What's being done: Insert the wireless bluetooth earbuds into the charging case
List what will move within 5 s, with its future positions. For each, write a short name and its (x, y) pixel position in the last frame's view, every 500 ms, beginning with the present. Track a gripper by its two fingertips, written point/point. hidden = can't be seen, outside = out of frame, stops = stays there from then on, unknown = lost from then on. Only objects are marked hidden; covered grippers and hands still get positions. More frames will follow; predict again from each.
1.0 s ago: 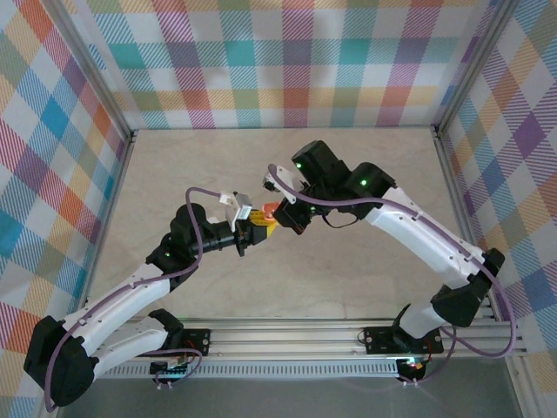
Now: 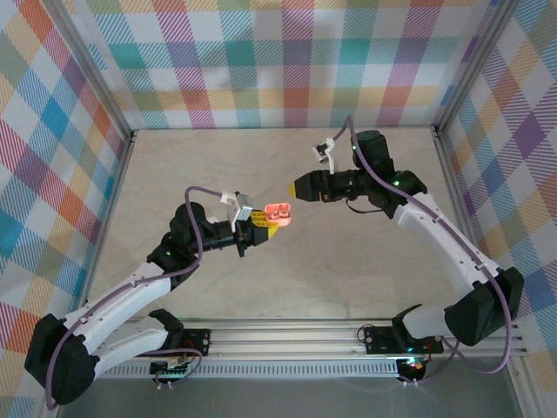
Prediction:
pink charging case: (278, 214) (281, 212) (284, 212) (284, 213) (283, 209) (283, 203) (283, 198) (276, 207) (276, 214) stops
robot's left gripper: (275, 221)/(277, 224) (279, 217)/(280, 220) (281, 216)/(282, 219) (280, 214)/(282, 217) (278, 209)/(280, 212) (284, 201)/(285, 202) (269, 194)/(284, 206) (226, 206)/(254, 214) (214, 213)/(243, 219) (195, 207)/(226, 209) (168, 206)/(199, 202)
robot's right gripper: (289, 190)/(298, 190) (280, 199)/(287, 201) (279, 201)/(283, 200) (282, 201)/(285, 198) (291, 207)/(296, 205) (290, 201)/(291, 200) (288, 199)/(289, 199) (278, 209)/(281, 211) (276, 213)/(281, 216) (283, 212)/(295, 217) (336, 200)/(366, 198)

